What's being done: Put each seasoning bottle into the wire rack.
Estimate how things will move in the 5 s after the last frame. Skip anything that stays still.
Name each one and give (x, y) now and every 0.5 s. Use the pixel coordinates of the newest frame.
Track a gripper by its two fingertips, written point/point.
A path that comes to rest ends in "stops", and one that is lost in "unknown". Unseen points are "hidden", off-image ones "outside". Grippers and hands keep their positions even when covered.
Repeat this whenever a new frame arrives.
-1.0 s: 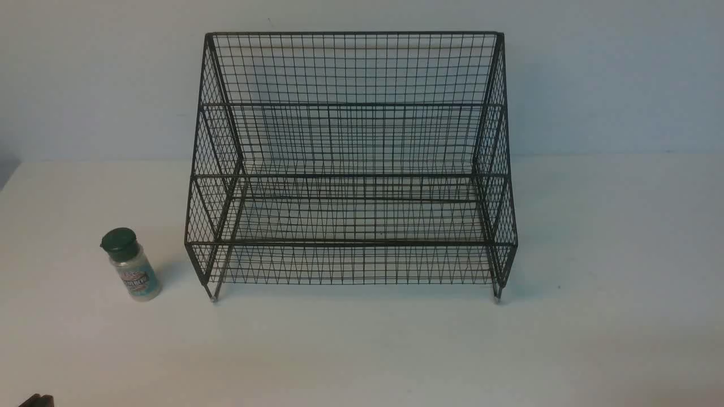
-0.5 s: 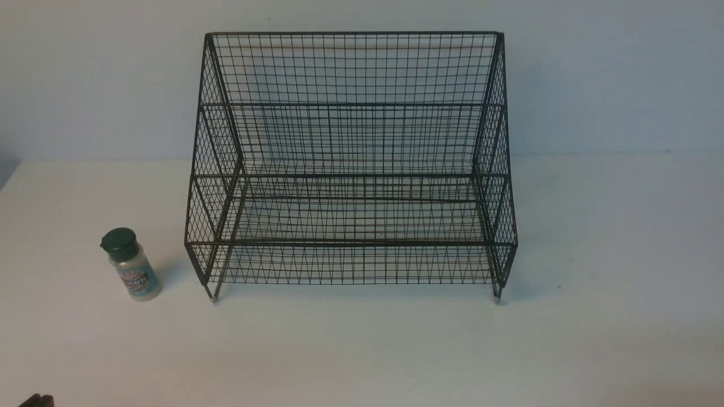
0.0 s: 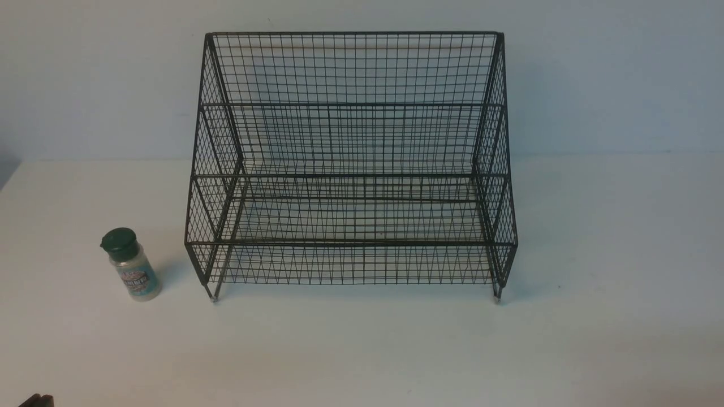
seasoning bottle with green cap: (131, 265) (131, 265) (131, 265) (131, 265) (131, 265) (131, 265) hidden hidden hidden (96, 204) (154, 141)
robot's left gripper: outside (15, 353)/(15, 353) outside (71, 173)/(71, 173) (85, 204)/(99, 202) (76, 239)/(124, 230) (91, 263)/(136, 252) (104, 263)/(133, 255) (69, 247)/(102, 240) (63, 198)/(101, 196) (134, 132)/(170, 135)

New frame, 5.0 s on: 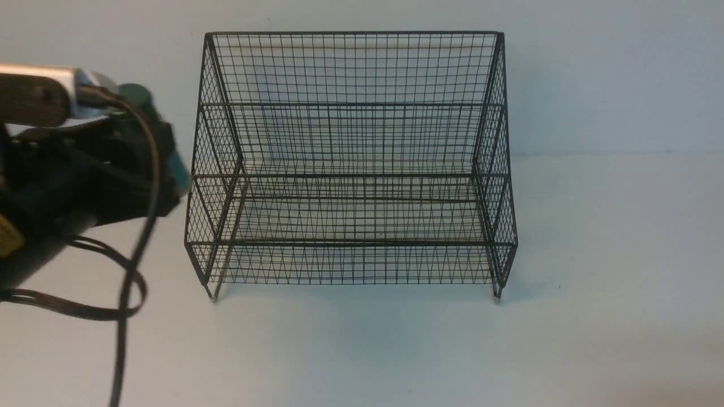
seasoning bottle with green cap: (154, 141) (290, 174) (305, 198) (303, 213) (305, 225) stops
robot's left gripper: (134, 132)/(170, 135) (276, 166)/(305, 173) (292, 189)/(319, 196) (289, 207)/(315, 212) (287, 212)/(316, 219) (281, 216)/(312, 223) (207, 183)/(216, 185) outside outside outside outside

